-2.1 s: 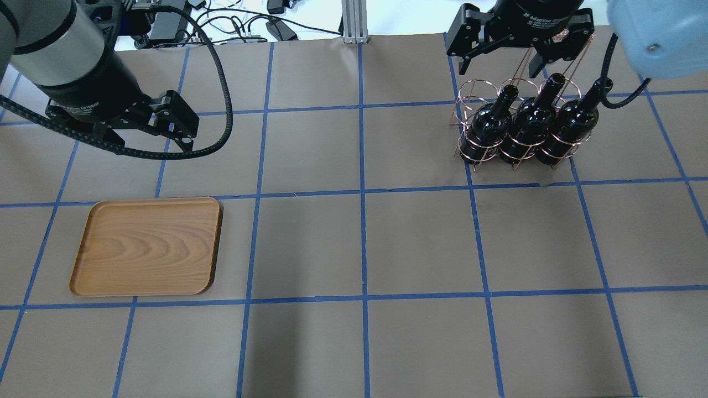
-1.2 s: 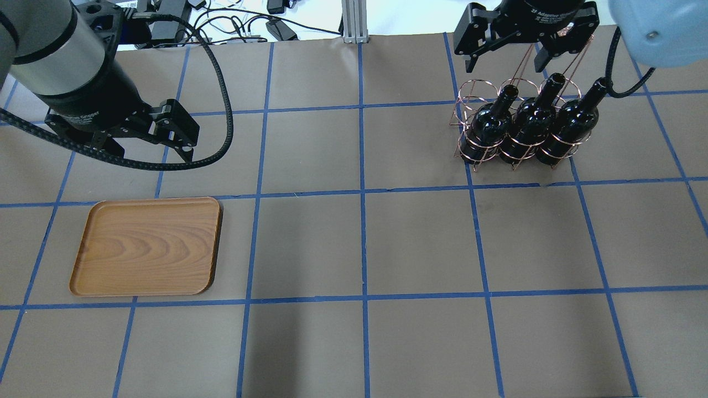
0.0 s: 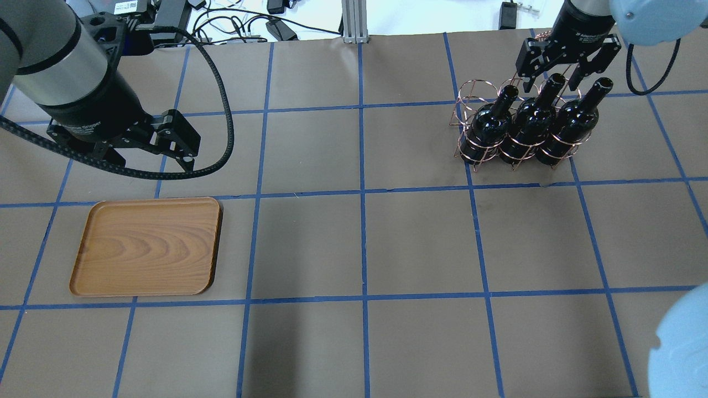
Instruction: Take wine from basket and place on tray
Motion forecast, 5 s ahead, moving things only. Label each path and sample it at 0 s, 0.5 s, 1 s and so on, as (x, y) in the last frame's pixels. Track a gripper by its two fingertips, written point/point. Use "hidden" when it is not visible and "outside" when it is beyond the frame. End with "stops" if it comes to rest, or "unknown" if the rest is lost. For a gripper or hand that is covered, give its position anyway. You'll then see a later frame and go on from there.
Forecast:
dark wine bottle: (531, 122) (531, 119) (543, 103) (555, 115) (497, 139) (407, 167) (324, 199) (275, 249) (260, 266) (252, 270) (252, 270)
robot's left gripper: (126, 165)/(188, 164) (124, 172)/(187, 170) (122, 172)/(185, 169) (111, 170)/(175, 167) (97, 160)/(162, 158) (91, 168)/(157, 166) (89, 173)/(156, 170) (73, 169)/(139, 165) (62, 167)/(127, 165) (68, 166)/(132, 163) (83, 172)/(145, 169)
robot's right gripper: (530, 86)/(574, 85) (541, 92)/(558, 91) (561, 63)/(580, 62) (587, 53)/(609, 52) (543, 123)/(565, 124) (411, 142)/(430, 146) (308, 171)/(326, 179) (257, 228)/(275, 235) (243, 246)/(261, 252) (227, 229)/(277, 246) (293, 178)/(355, 194)

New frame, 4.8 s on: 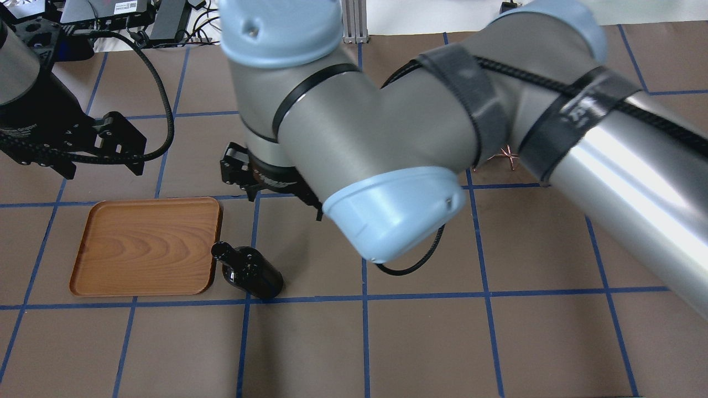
dark wine bottle: (252, 270) (252, 270) (252, 270) (252, 270) (252, 270) (252, 270) (252, 270) (252, 270) (252, 270) (254, 266) (239, 243)
robot's left gripper: (76, 171)/(139, 167) (132, 179)/(192, 180) (182, 222)/(239, 228) (203, 226)/(255, 232) (208, 235)/(254, 241) (209, 244)/(254, 249) (210, 254)/(251, 259) (214, 255)/(249, 259) (219, 261)/(242, 264) (222, 263)/(239, 265) (212, 246)/(229, 247)
robot's right gripper: (258, 194)/(319, 213) (384, 129)/(449, 138) (476, 115)/(543, 115) (485, 110)/(554, 109) (480, 88)/(547, 87) (496, 89)/(564, 85) (481, 101)/(549, 100) (487, 108)/(555, 107) (485, 114)/(553, 113) (482, 120)/(551, 121) (478, 117)/(547, 121)

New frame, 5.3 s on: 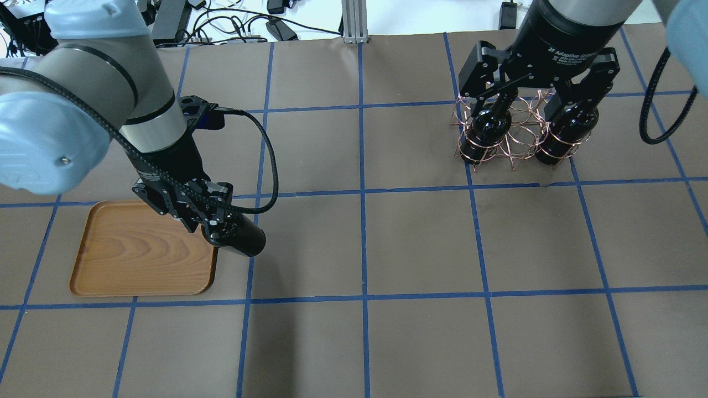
dark wine bottle: (229, 230) (173, 220) (127, 216) (119, 218) (122, 224) stops
robot's left gripper: (194, 227)/(211, 229) (129, 212)/(145, 215) (67, 206)/(82, 210) (64, 199)/(77, 203) (67, 206)/(79, 211) (67, 209)/(79, 214) (67, 208)/(80, 213) (43, 195)/(85, 207) (57, 172)/(114, 172) (114, 137)/(175, 140) (133, 135)/(194, 138)

